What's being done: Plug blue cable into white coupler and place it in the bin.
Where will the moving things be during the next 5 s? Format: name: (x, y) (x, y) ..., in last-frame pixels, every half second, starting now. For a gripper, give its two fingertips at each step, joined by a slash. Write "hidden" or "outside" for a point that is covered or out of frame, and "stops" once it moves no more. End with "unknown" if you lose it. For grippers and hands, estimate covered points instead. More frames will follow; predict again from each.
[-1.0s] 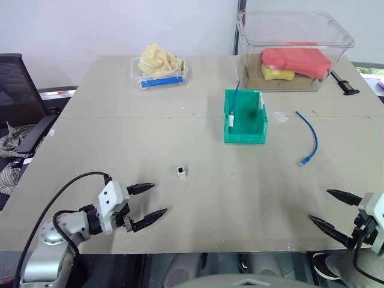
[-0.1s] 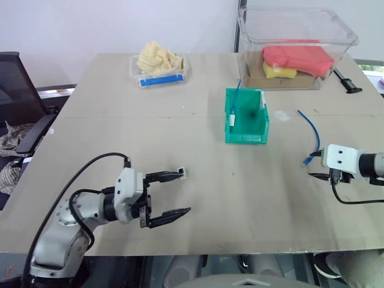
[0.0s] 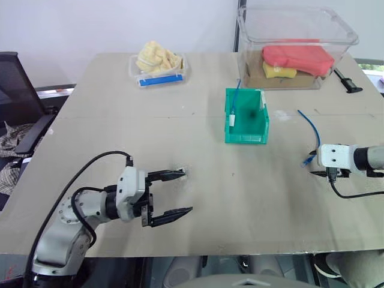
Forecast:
blue network cable: (314, 139) (318, 142) (271, 161) (275, 163) (275, 163) (271, 159) (263, 148) (265, 149) (265, 151) (267, 149) (273, 140)
left gripper: (186, 174)/(193, 208) (188, 173)/(197, 207) (198, 164)/(208, 194) (222, 161)/(229, 187) (240, 167)/(243, 183) (243, 165)/(244, 172) (235, 159)/(235, 162) (235, 161)/(235, 164) (235, 163)/(235, 166) (229, 155)/(230, 170) (170, 156)/(181, 178)
right gripper: (308, 154)/(310, 172) (302, 158)/(301, 163) (243, 173)/(242, 178) (278, 172)/(271, 196) (300, 182)/(285, 204) (289, 176)/(271, 191) (263, 154)/(248, 167) (244, 153)/(234, 167) (239, 157)/(235, 165) stops

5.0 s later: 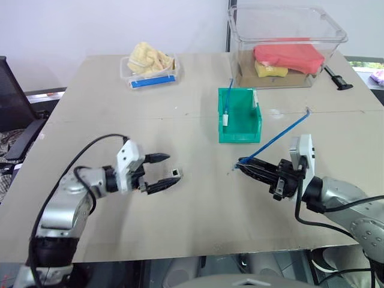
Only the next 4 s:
blue network cable: (273, 140) (271, 143) (268, 134) (261, 129) (255, 132) (250, 134) (243, 115) (240, 90) (238, 65)
small white coupler: (176, 173) (178, 173) (211, 173) (227, 174) (229, 175) (232, 175) (237, 155) (243, 130) (250, 104)
left gripper: (170, 156)/(181, 178) (175, 165)/(182, 179) (211, 170)/(214, 180) (227, 172)/(228, 181) (229, 172)/(230, 181) (232, 172)/(233, 181) (238, 153)/(239, 161) (246, 130)/(248, 135) (254, 106)/(256, 109)
right gripper: (239, 158)/(236, 165) (239, 161)/(236, 167) (238, 160)/(236, 166) (236, 159)/(235, 166) (234, 163)/(234, 169) (232, 166)/(233, 172) (252, 161)/(246, 170) (279, 154)/(264, 166) (306, 147)/(281, 163)

